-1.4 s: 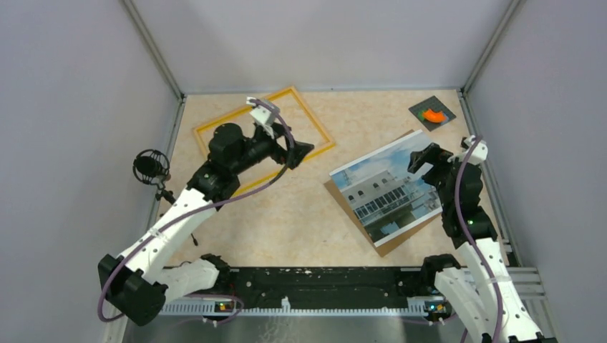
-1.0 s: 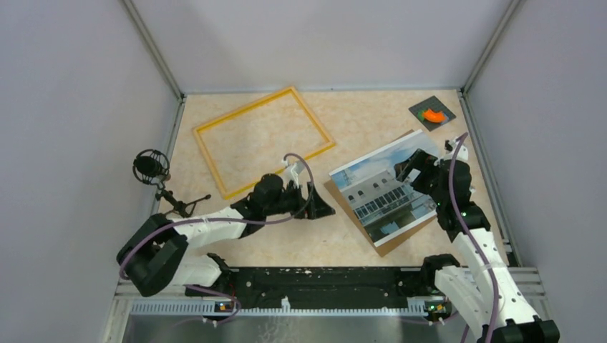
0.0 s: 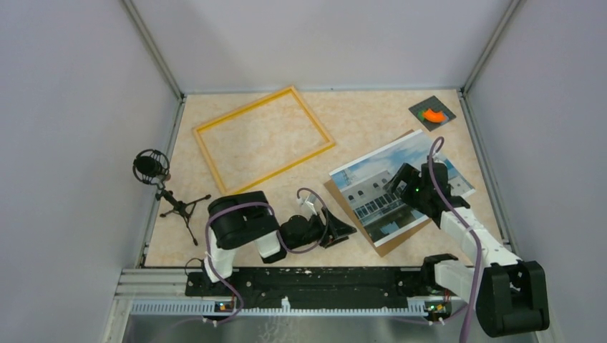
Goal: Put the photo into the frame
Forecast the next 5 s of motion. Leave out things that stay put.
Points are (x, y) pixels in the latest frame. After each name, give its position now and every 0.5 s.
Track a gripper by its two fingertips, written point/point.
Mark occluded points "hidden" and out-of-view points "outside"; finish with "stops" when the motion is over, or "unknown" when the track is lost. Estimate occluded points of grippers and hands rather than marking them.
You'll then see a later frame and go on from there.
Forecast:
robot's left gripper: (348, 236)/(356, 229) (356, 233)/(361, 229) (352, 227)/(352, 227) (354, 207)/(354, 207) (303, 173)/(303, 173) (280, 184)/(294, 178) (310, 186)/(321, 183) (322, 172)/(327, 169) (319, 167)/(319, 167) (265, 151)/(265, 151) (253, 162)/(253, 162)
robot's right gripper: (386, 186)/(407, 200) (391, 177)/(412, 190) (391, 179)/(413, 192) (392, 180)/(415, 191) (394, 177)/(417, 189) (392, 178)/(414, 189) (388, 180)/(410, 191) (389, 180)/(411, 190) (386, 180)/(408, 191) (372, 176)/(389, 189) (347, 180)/(355, 196)

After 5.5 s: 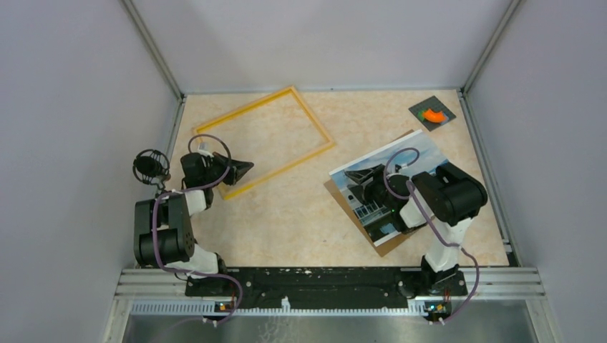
black microphone on tripod: (165, 186) (165, 186) (165, 186) (164, 184) (163, 182) (161, 177) (159, 171) (157, 166) stops
robot's left gripper: (252, 163)/(252, 163) (247, 165)/(247, 165) (238, 161)/(240, 155) (229, 156)/(234, 143) (222, 156)/(228, 140) (219, 158)/(226, 142) (218, 160)/(225, 144) (216, 160)/(224, 144) (213, 159)/(221, 143) (209, 150)/(218, 135) (209, 150)/(217, 135)
robot's right gripper: (346, 172)/(348, 184) (338, 159)/(338, 165) (327, 148)/(327, 148) (311, 134)/(311, 134) (300, 133)/(300, 133) (297, 136)/(297, 136) (299, 140)/(299, 140) (299, 141)/(299, 142) (295, 140)/(295, 140) stops

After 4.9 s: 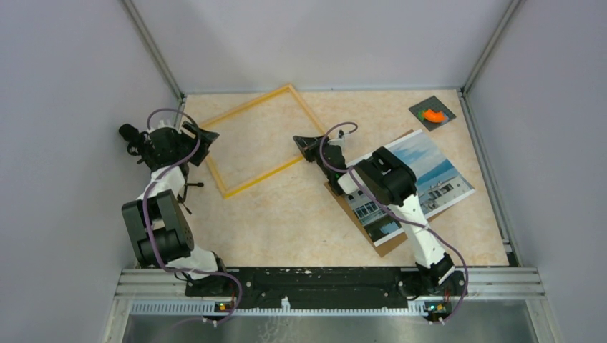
robot's left gripper: (209, 149)/(217, 134) (209, 152)/(217, 137) (206, 155)/(216, 137) (196, 155)/(211, 135) (195, 160)/(211, 141) (202, 154)/(220, 137) (230, 144)/(250, 134) (260, 157)/(278, 152) stops
robot's right gripper: (294, 137)/(294, 137) (292, 136)/(292, 136) (289, 139)/(289, 139) (289, 140)/(289, 140) (285, 133)/(288, 141) (283, 149)/(300, 164) (330, 141)/(346, 147) (325, 142)/(334, 146) (320, 140)/(329, 144) stops

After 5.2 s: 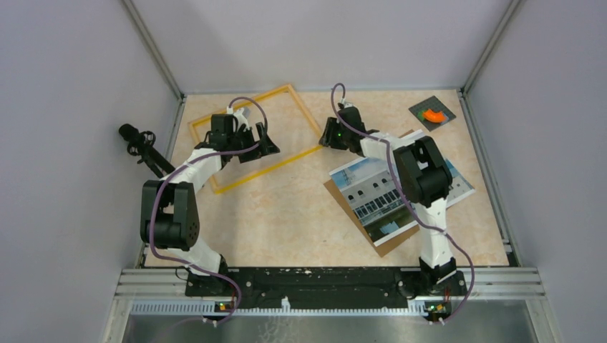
photo of a white building: (400, 186) (400, 186) (400, 186) (400, 186) (400, 186) (400, 186) (401, 186) (402, 186) (401, 186) (369, 172) (288, 135)
robot's left gripper: (261, 156)/(278, 150) (261, 155)/(278, 150) (259, 151)/(277, 146) (257, 149)/(275, 144) (275, 152)/(292, 148) (317, 184)/(336, 180) (325, 176)/(342, 171) (336, 175)/(348, 167) (348, 171)/(352, 167) (325, 152)/(325, 152) (241, 123)/(241, 123)
robot's right gripper: (320, 143)/(329, 145) (319, 141)/(330, 144) (324, 142)/(328, 143) (332, 150)/(336, 150) (335, 149)/(359, 146) (391, 192)/(411, 201) (391, 190)/(410, 199) (391, 189)/(410, 198) (389, 188)/(408, 197) (390, 174)/(414, 183) (380, 170)/(401, 178)

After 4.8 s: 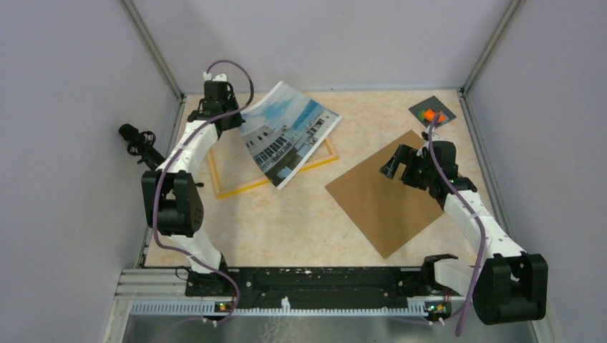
photo of a white building: (286, 132) (290, 142) (289, 150) (298, 154) (298, 156) (298, 156) (297, 156) (251, 138) (250, 138) (278, 156) (286, 146)
robot's left gripper: (240, 121)/(240, 121) (243, 151)/(243, 151) (246, 156)/(246, 156) (248, 160)/(248, 160) (243, 160)/(243, 160) (243, 160)/(243, 160) (238, 158)/(245, 156) (174, 87)/(208, 82) (148, 80)/(184, 80) (203, 89)/(232, 87) (225, 106)/(251, 103)
robot's right gripper: (382, 169)/(404, 177) (370, 167)/(390, 174) (321, 157)/(340, 151) (294, 200)/(303, 175) (297, 189)/(303, 176) (295, 198)/(304, 179) (299, 189)/(299, 189) (267, 164)/(267, 164) (265, 91)/(265, 91) (321, 121)/(321, 121) (334, 118)/(334, 118)

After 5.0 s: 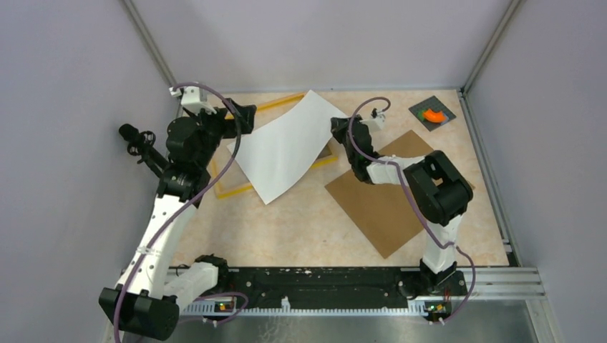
photo of a white building: (286, 145) (271, 144) (267, 139) stops
robot's left gripper: (228, 108)/(254, 105) (230, 114)/(257, 112) (229, 114)/(256, 111) (230, 114)/(257, 112) (230, 114)/(257, 112) (230, 114)/(257, 112) (232, 115)/(259, 114) (300, 146)/(320, 150) (324, 177)/(344, 182) (330, 176)/(350, 183) (339, 187)/(354, 188)
robot's right gripper: (333, 118)/(333, 119) (315, 124)/(315, 124) (311, 120)/(311, 120) (303, 124)/(303, 124) (300, 126)/(300, 126) (291, 129)/(311, 142) (344, 158)/(371, 154) (400, 191)/(427, 203) (413, 196)/(435, 215) (410, 203)/(431, 222) (401, 199)/(420, 218)

